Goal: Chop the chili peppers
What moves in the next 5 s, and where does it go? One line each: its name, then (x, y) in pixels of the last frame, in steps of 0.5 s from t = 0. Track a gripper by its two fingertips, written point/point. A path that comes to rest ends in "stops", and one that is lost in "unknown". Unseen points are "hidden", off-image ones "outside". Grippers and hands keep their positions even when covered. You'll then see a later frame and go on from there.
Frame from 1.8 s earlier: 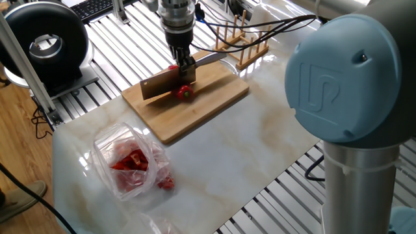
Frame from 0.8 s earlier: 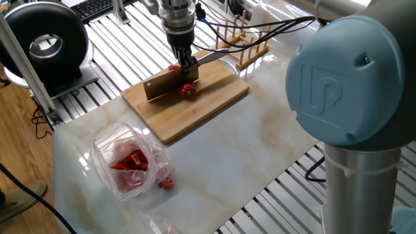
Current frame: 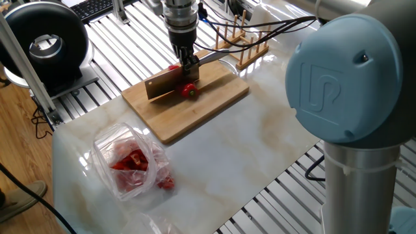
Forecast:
steel cleaver: (181, 77) (180, 77) (177, 78) (177, 77) (177, 77) (177, 76) (180, 74) (181, 69) (185, 70) stops
gripper: (191, 71)/(191, 70) (187, 72)/(187, 71) (182, 73)/(181, 73) (181, 73)/(181, 72) (181, 73)/(181, 72) (183, 72)/(182, 72) (186, 71)/(185, 71) (188, 65)/(187, 65) (193, 63)/(192, 63) (196, 65)/(196, 65) (193, 68)/(193, 68)

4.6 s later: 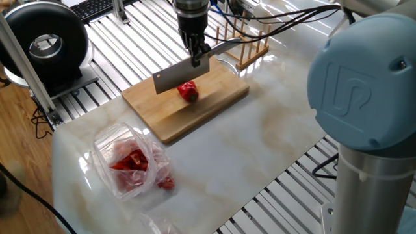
steel cleaver: (189, 71) (186, 73) (183, 75) stops
gripper: (196, 66)/(196, 65) (193, 68)/(193, 68) (189, 72)/(189, 71) stops

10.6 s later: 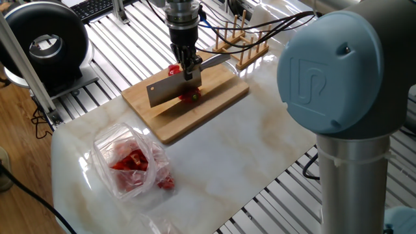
gripper: (192, 77)/(192, 77) (193, 76)/(193, 76) (192, 75)/(192, 75) (189, 75)/(189, 75) (185, 75)/(185, 75) (184, 76)/(184, 76) (187, 76)/(187, 76) (189, 75)/(189, 74) (188, 75)/(188, 75) (185, 77)/(185, 77) (183, 79)/(183, 79)

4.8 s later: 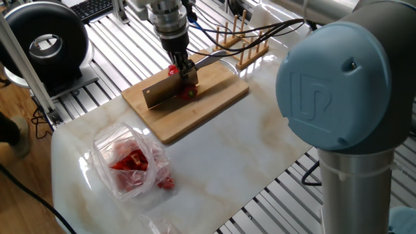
gripper: (183, 79)/(183, 79) (183, 79)/(183, 79) (181, 79)/(181, 78) (179, 80)/(179, 79) (183, 76)/(183, 76) (186, 76)/(186, 75) (190, 74)/(189, 74) (190, 74)/(190, 74) (185, 75)/(185, 75) (186, 75)/(186, 75) (190, 75)/(189, 74)

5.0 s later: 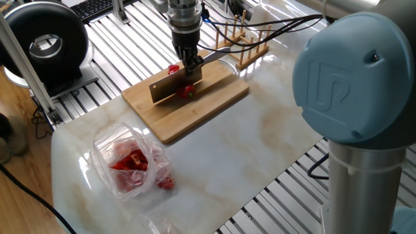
steel cleaver: (183, 79) (184, 79) (187, 77) (187, 78) (185, 78) (184, 75) (184, 72) (186, 68) (183, 68) (182, 71) (181, 74)
gripper: (189, 75)/(189, 74) (192, 74)/(191, 74) (194, 73)/(194, 73) (194, 73)/(193, 73) (191, 74)/(191, 74) (190, 72)/(190, 72) (191, 67)/(191, 67) (193, 63)/(193, 63) (190, 63)/(189, 62) (188, 65)/(188, 65) (188, 72)/(188, 72)

